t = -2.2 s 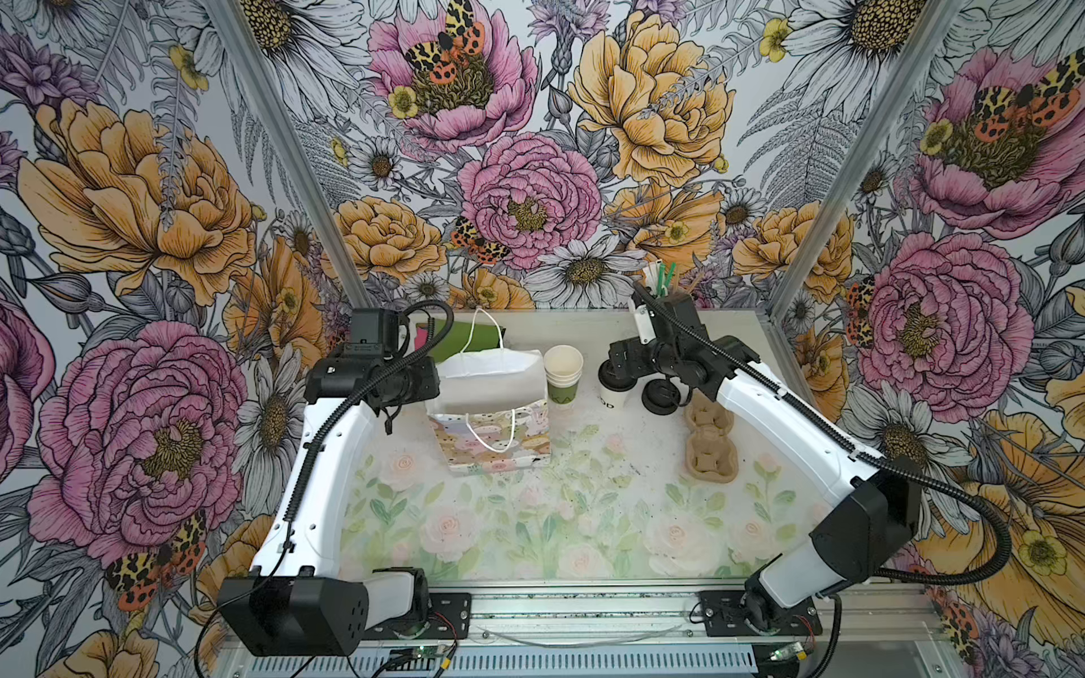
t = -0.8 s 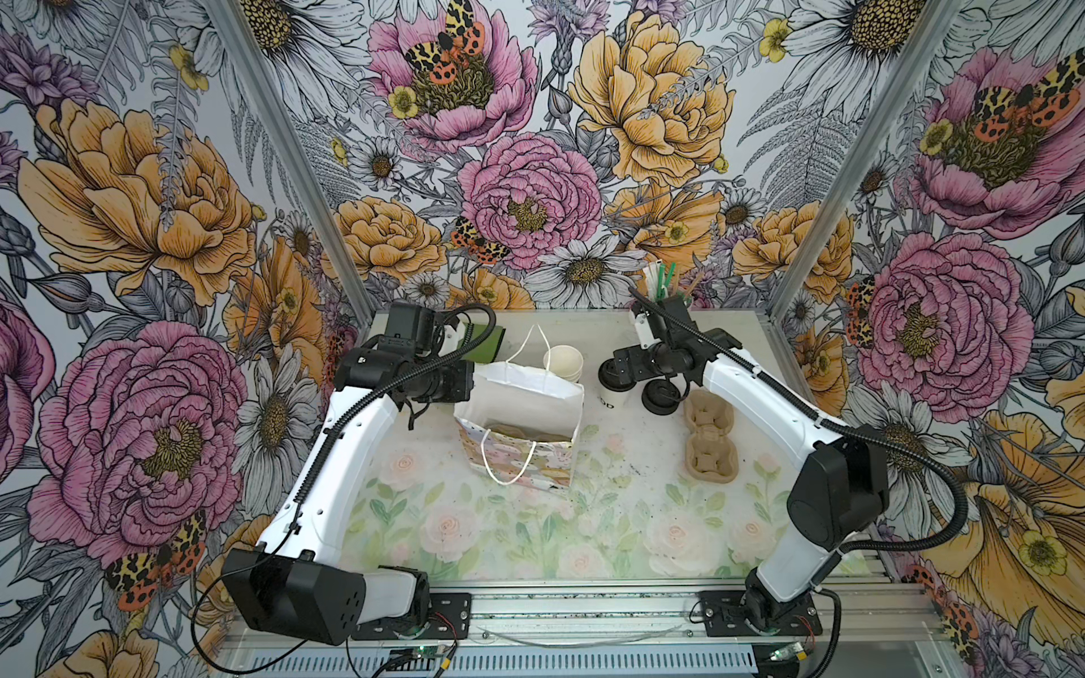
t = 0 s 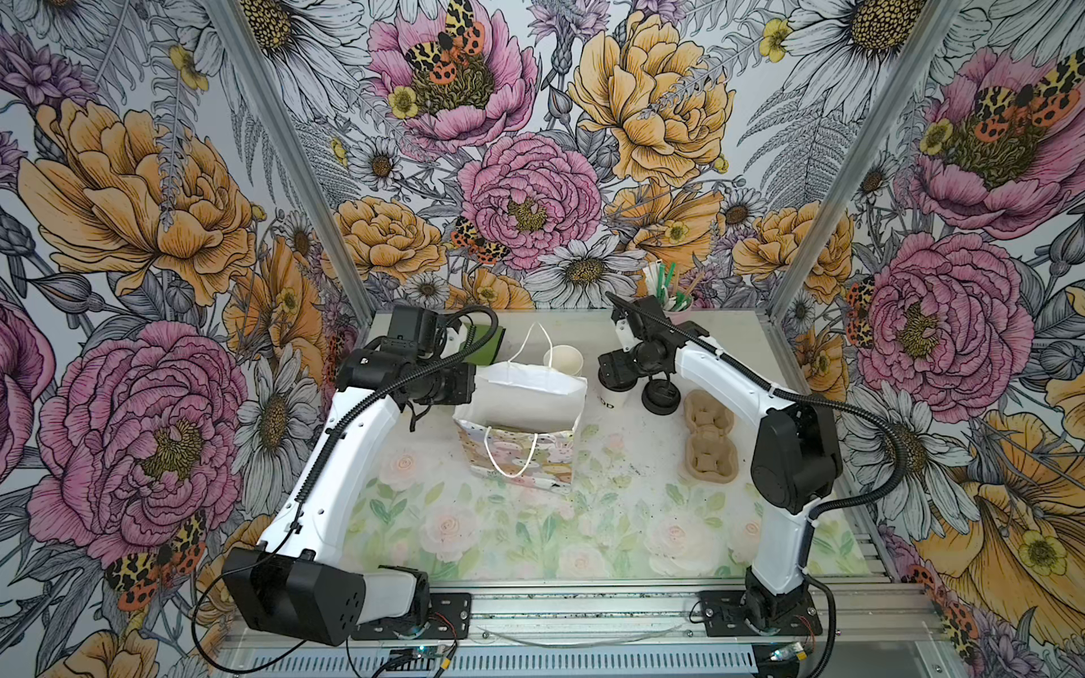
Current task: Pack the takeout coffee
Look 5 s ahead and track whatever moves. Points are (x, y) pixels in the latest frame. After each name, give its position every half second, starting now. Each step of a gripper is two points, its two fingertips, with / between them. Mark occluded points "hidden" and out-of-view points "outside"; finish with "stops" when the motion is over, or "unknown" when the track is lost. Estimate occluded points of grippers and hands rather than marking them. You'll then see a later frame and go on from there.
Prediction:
white coffee cup with black lid: (615, 385) (615, 385) (615, 385) (615, 385) (616, 381) (622, 371) (631, 359) (634, 349) (595, 357) (563, 379) (547, 400)
robot's left gripper: (473, 388)/(474, 388) (475, 389)/(476, 389) (476, 388)/(476, 388) (476, 389)/(476, 389) (478, 388)/(478, 388) (484, 388)/(484, 388) (490, 387)/(490, 387) (498, 386)/(498, 386) stops
robot's right gripper: (603, 374)/(640, 363) (600, 378)/(636, 366) (599, 382)/(635, 370) (600, 385)/(633, 374) (601, 384)/(632, 374) (610, 367)/(644, 356) (625, 360)/(661, 348) (622, 356)/(657, 339) (591, 359)/(624, 336) (545, 396)/(574, 370) (537, 414)/(564, 388)

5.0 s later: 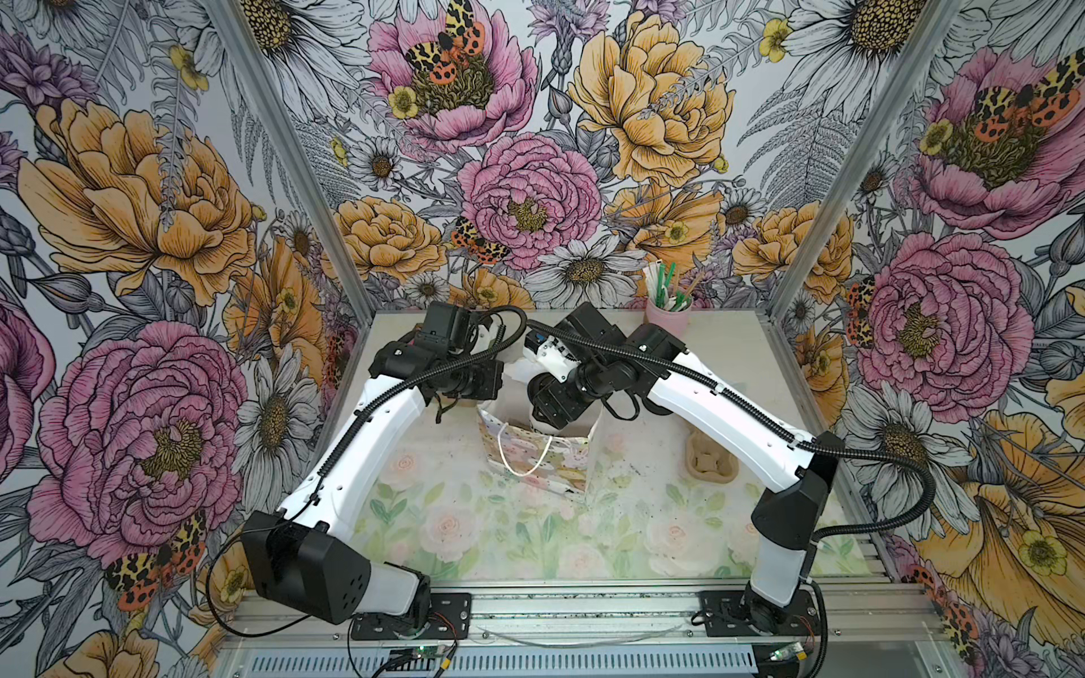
white coffee cup with black lid: (546, 402) (548, 415) (551, 423) (556, 427) stops
robot's right gripper: (537, 414)/(564, 389) (543, 426)/(569, 401) (544, 434)/(569, 409) (552, 435)/(577, 411) stops

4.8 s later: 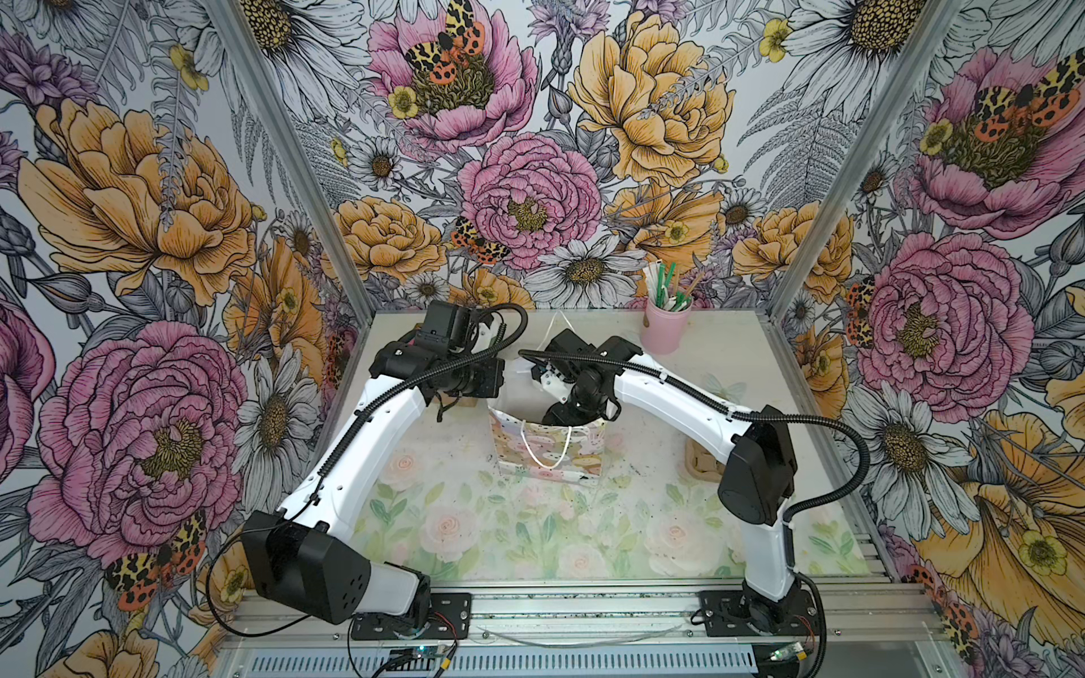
robot's right gripper: (555, 438)/(582, 413) (555, 439)/(582, 413) (553, 441)/(582, 413) (553, 441)/(583, 412) (550, 437)/(581, 408) (548, 432)/(579, 403) (542, 433)/(572, 402) (536, 421)/(568, 390) (534, 413)/(566, 381) (535, 393)/(569, 361) (550, 368)/(589, 334)

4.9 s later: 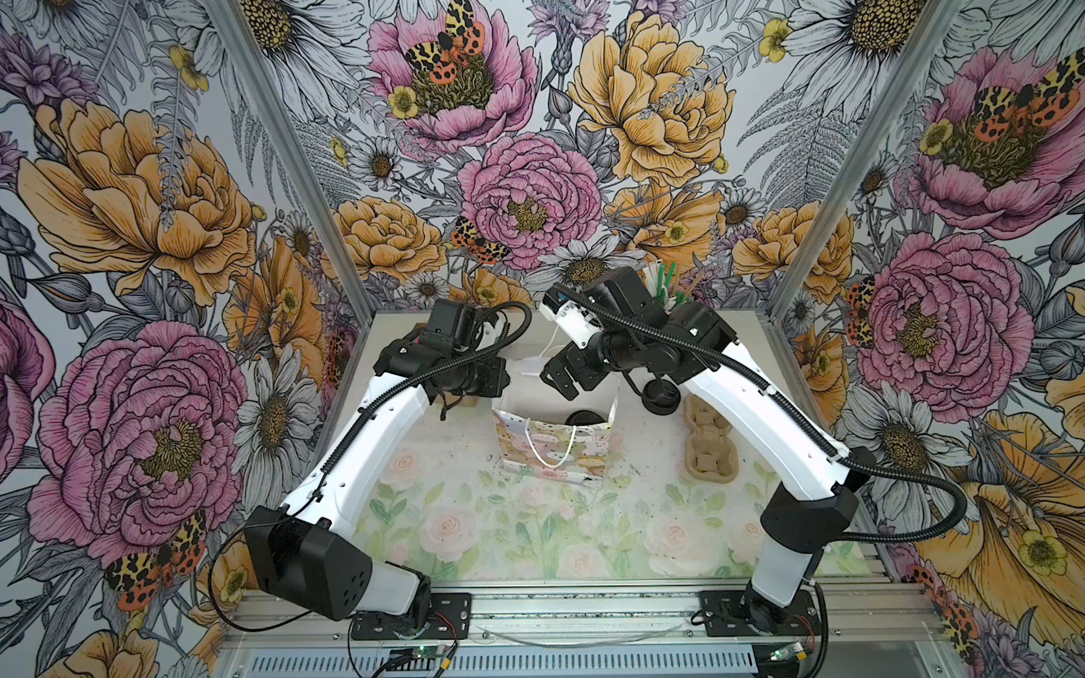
brown wrapped straw: (673, 307) (673, 307) (673, 307) (673, 307) (673, 307) (673, 307) (674, 306) (680, 293) (686, 262) (659, 255) (601, 293)
robot's left gripper: (503, 381)/(509, 382) (490, 372)/(516, 374) (456, 354)/(501, 361) (432, 355)/(478, 360) stops
robot's right gripper: (545, 376)/(581, 342) (573, 349)/(615, 320) (659, 309)/(707, 300) (698, 276)/(731, 279) (704, 262)/(728, 269) (694, 270)/(710, 276) (698, 269)/(701, 270) (705, 251)/(706, 251) (729, 198)/(730, 198) (692, 182)/(694, 182) (609, 242)/(610, 241)

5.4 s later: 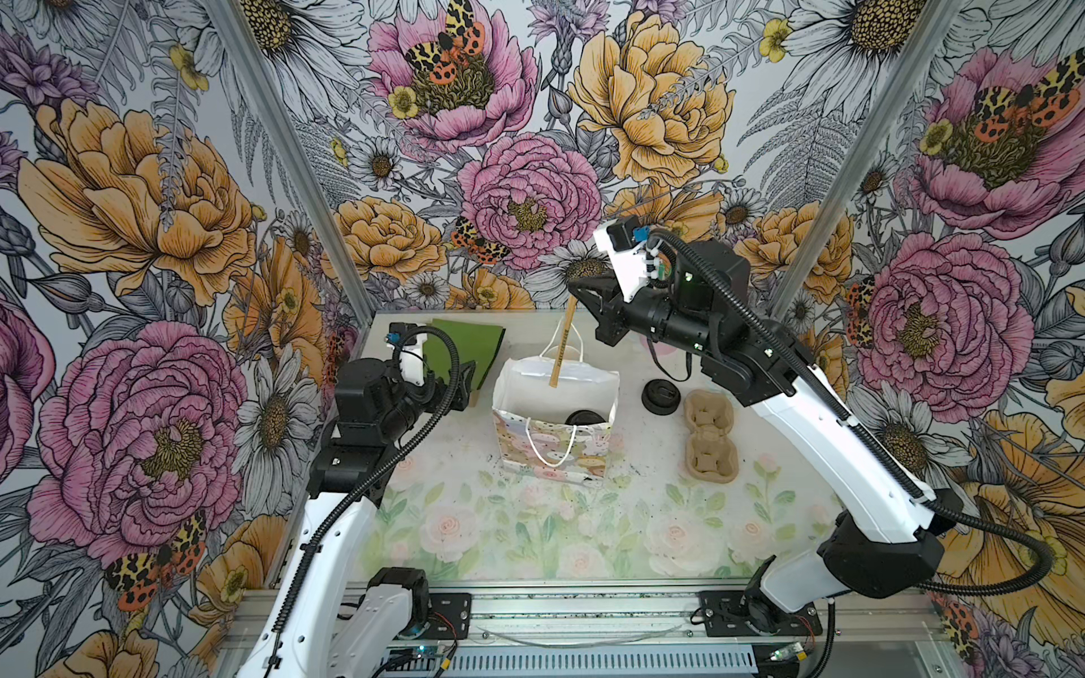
brown wrapped straw: (563, 339) (547, 376) (546, 389) stops
robot's left gripper: (427, 357)/(473, 364) (427, 357)/(473, 363) (427, 358)/(473, 365) (428, 360)/(473, 365) (427, 358)/(464, 356) (453, 350)/(477, 350) (481, 346)/(498, 347) (488, 334)/(504, 335) (493, 334)/(500, 334) (496, 334)/(496, 334) (486, 305)/(487, 305)
robot's right gripper: (570, 285)/(571, 284) (545, 327)/(546, 326) (528, 354)/(546, 340) (524, 359)/(547, 340) (556, 348)/(590, 326) (605, 338)/(643, 326) (613, 342)/(653, 331) stops

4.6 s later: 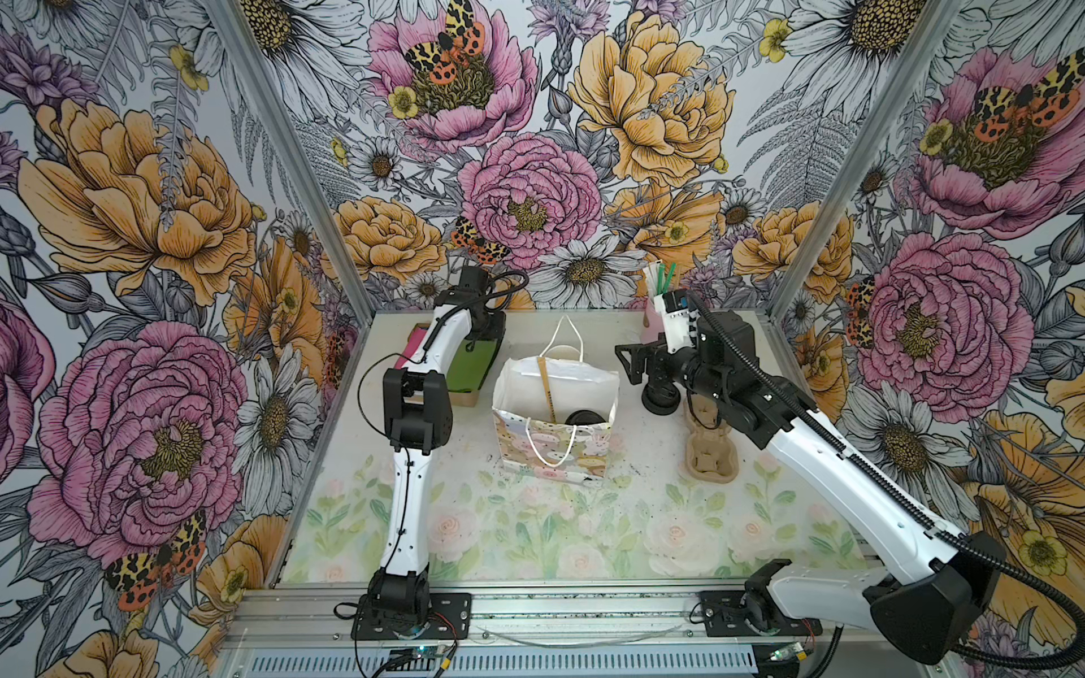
robot's left gripper: (495, 332)/(496, 332) (485, 302)/(485, 302) (469, 310)/(469, 310) (459, 314)/(459, 314) (445, 309)/(450, 309) (428, 303)/(449, 300) (463, 318)/(485, 319) (467, 344)/(487, 346) (467, 345)/(484, 347) (467, 352)/(480, 354) (470, 357)/(471, 357)

